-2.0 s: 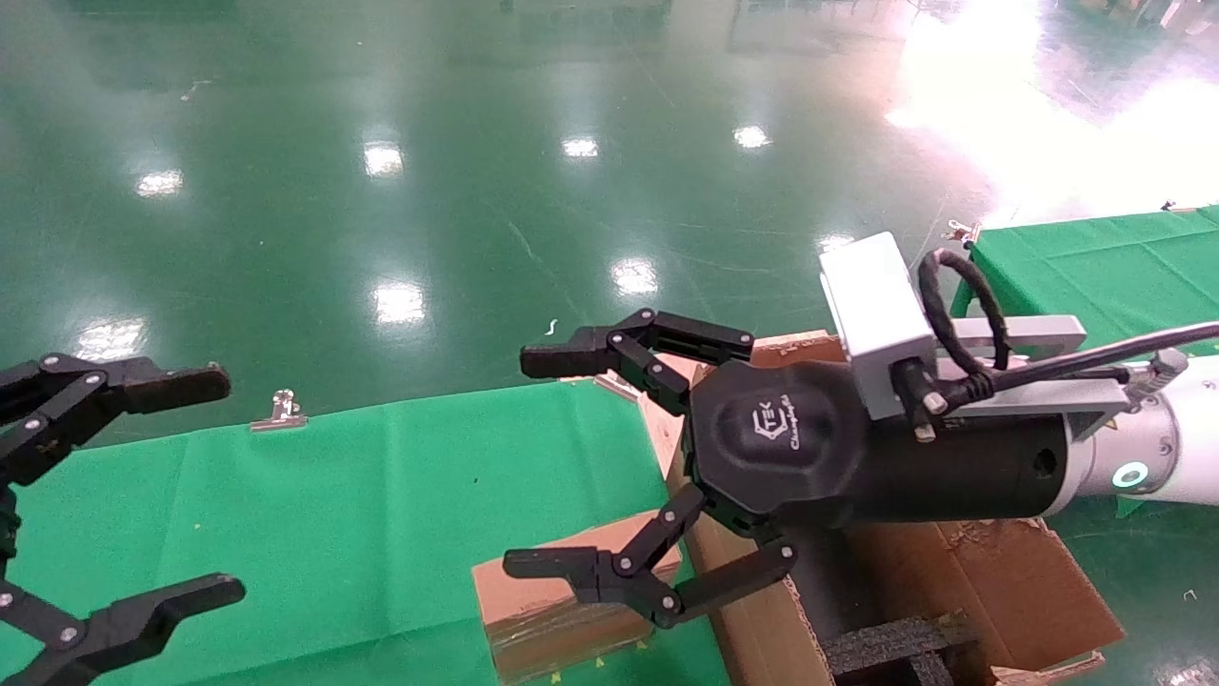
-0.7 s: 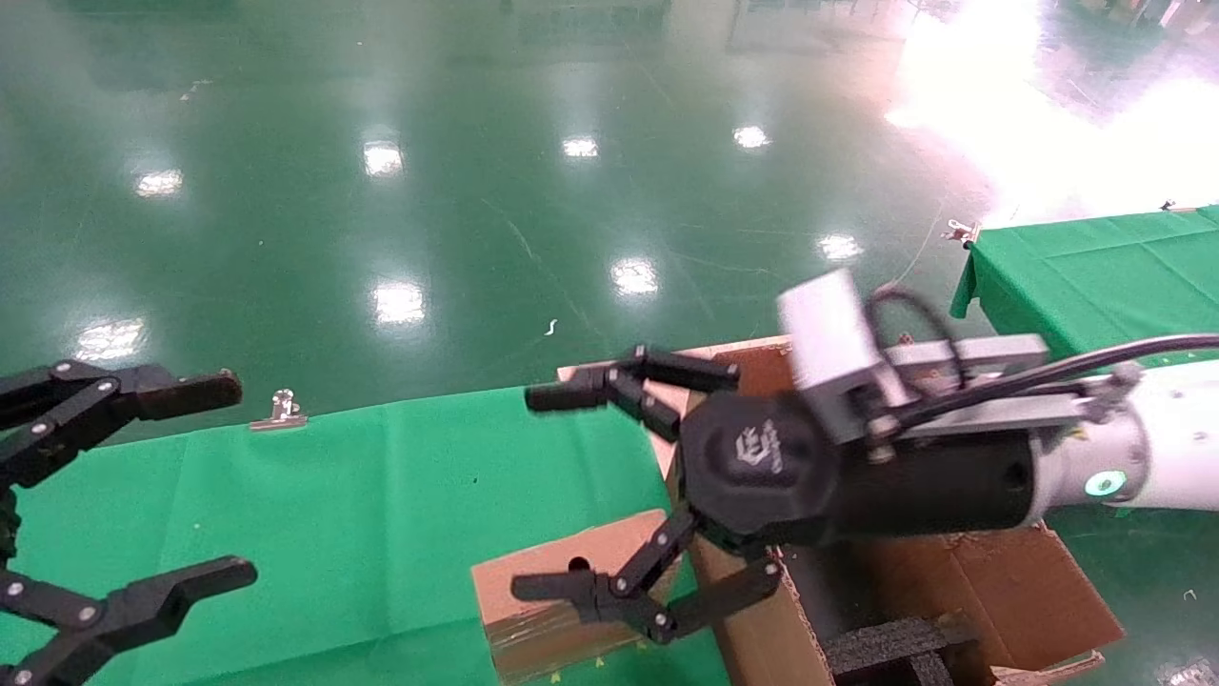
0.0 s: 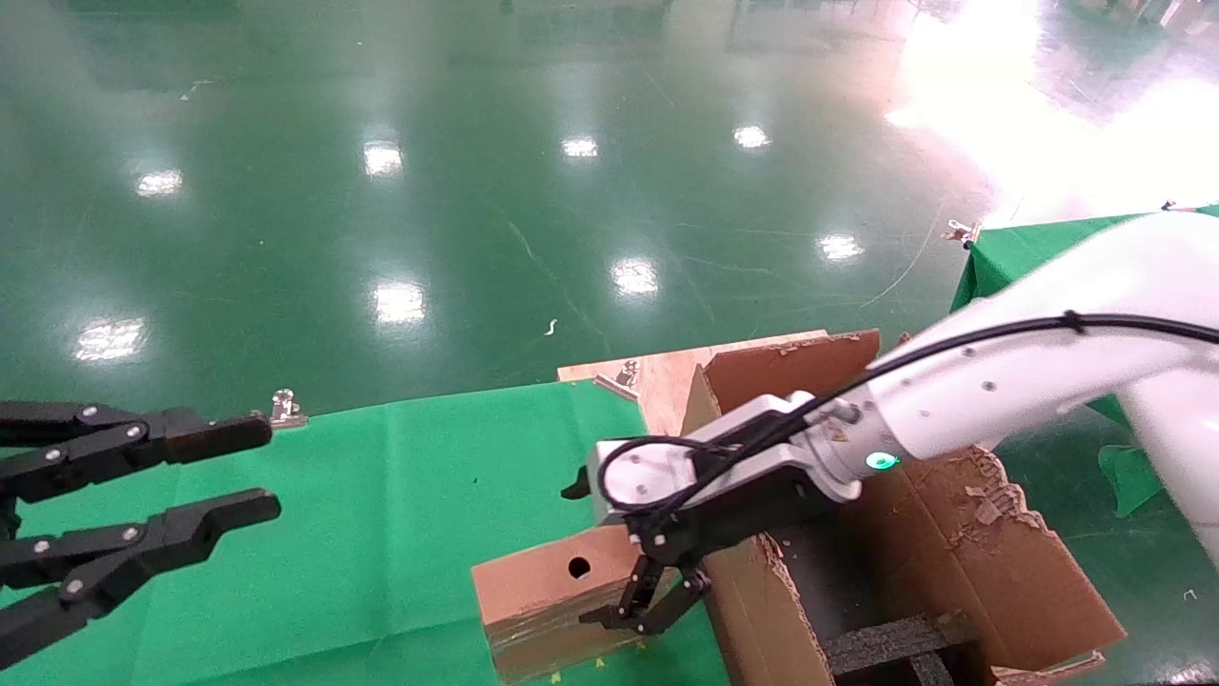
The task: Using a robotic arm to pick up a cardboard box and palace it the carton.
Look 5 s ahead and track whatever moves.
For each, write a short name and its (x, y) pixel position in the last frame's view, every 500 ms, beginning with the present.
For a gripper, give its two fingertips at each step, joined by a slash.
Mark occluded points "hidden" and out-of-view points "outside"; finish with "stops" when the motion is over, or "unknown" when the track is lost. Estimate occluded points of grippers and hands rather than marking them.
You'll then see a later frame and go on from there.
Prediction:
small brown cardboard box: (575, 596) (575, 596) (575, 596) (575, 595) (573, 589) (573, 574) (566, 368) (609, 324) (823, 342) (911, 378) (963, 426)
robot's left gripper: (117, 553)/(113, 467) (125, 518)/(123, 495) (125, 518)/(123, 494) (117, 552)/(112, 467) (91, 602)/(85, 437) (71, 627)/(68, 426) stops
robot's right gripper: (584, 616)/(568, 516) (593, 614)/(564, 524) (600, 619)/(568, 532) (596, 615)/(568, 539) (585, 601)/(569, 556) (574, 552)/(566, 531) (575, 394)/(568, 373) (637, 330)/(631, 308) (840, 335)/(839, 314) (940, 392)/(940, 371) (966, 417)/(973, 401)

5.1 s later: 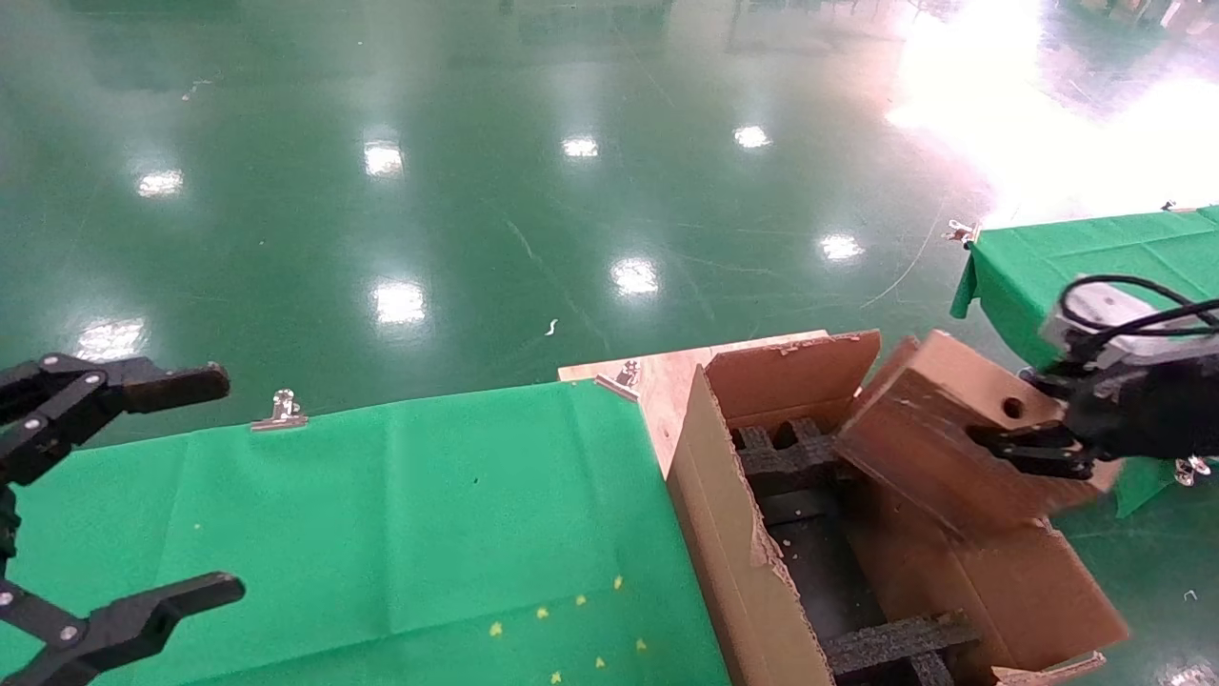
small brown cardboard box: (973, 436) (996, 436) (989, 454) (971, 491) (946, 505) (923, 514) (910, 525) (904, 534) (901, 534) (889, 543) (882, 549)
robot's right gripper: (977, 421)/(986, 407) (1004, 421)/(1017, 414) (995, 438)/(1008, 433) (978, 470)/(991, 466) (949, 484)/(962, 481) (920, 497)/(932, 495) (900, 514)/(912, 512) (892, 526)/(904, 524) (889, 522)/(910, 518) (882, 491)/(924, 480) (839, 379)/(894, 361)

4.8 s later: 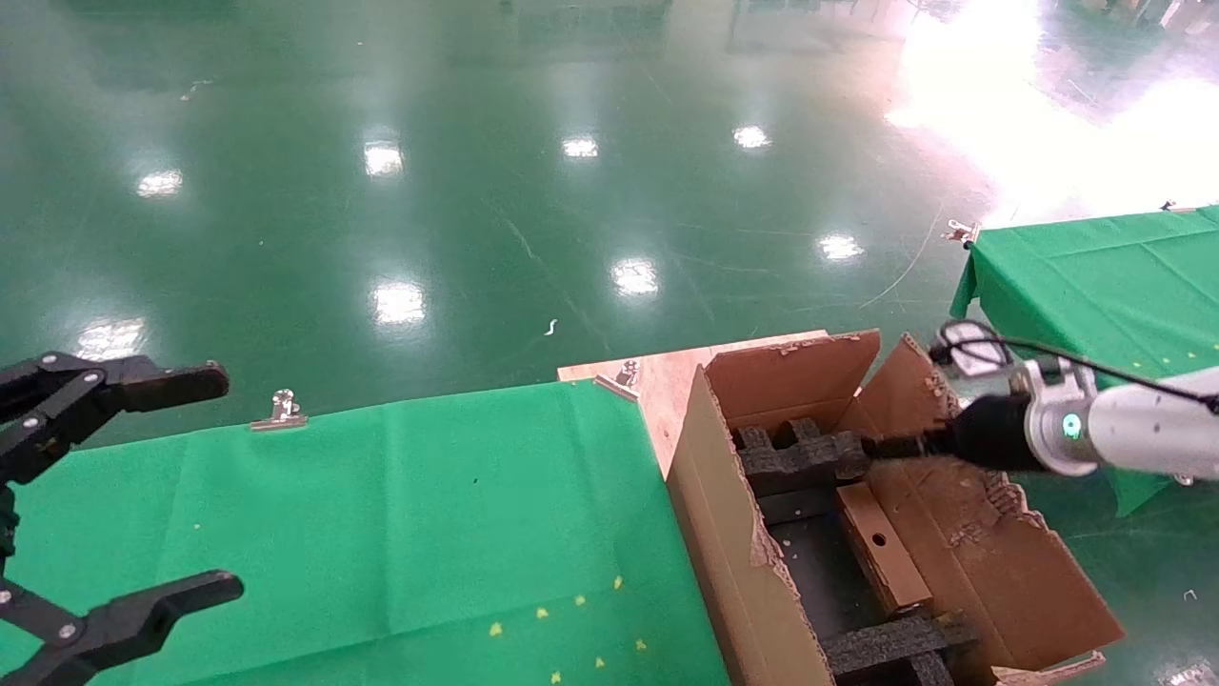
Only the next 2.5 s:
robot's right gripper: (866, 431)/(917, 417) (788, 326)/(843, 300) (762, 321)/(815, 291) (698, 355)/(746, 317) (620, 399)/(660, 342) (556, 449)/(586, 360)

